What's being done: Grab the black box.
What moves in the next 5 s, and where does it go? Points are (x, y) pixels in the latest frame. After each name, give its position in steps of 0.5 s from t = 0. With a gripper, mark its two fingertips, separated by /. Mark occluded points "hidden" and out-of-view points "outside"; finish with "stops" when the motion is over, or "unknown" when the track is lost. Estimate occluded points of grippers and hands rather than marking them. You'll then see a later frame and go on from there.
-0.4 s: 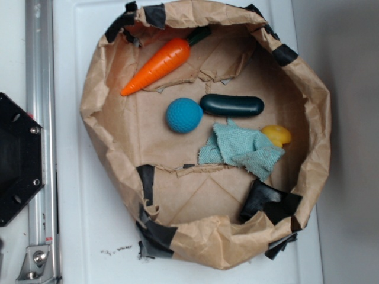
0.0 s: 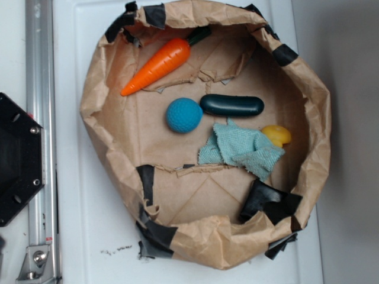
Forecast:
yellow rubber duck: (275, 137) (275, 137) (275, 137) (275, 137) (275, 135) (275, 130) (273, 130) (272, 129) (264, 127) (257, 129) (255, 126)
light teal cloth: (240, 149) (240, 149) (240, 149) (240, 149) (243, 149) (247, 151) (248, 151) (248, 151) hidden (245, 152) (247, 154)
black robot gripper: outside outside outside (214, 204)/(238, 142) (223, 213)/(253, 159) (229, 214)/(262, 175) (225, 220)/(260, 180) (242, 217)/(271, 176) (253, 224)/(281, 183) (235, 219)/(257, 178) (209, 181)/(226, 140)

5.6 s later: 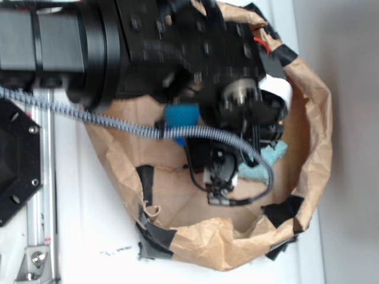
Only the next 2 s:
black robot gripper: (212, 167)/(226, 125) (203, 169)/(217, 128) (208, 170)/(221, 129) (219, 167)/(231, 124) (222, 159)/(235, 112)

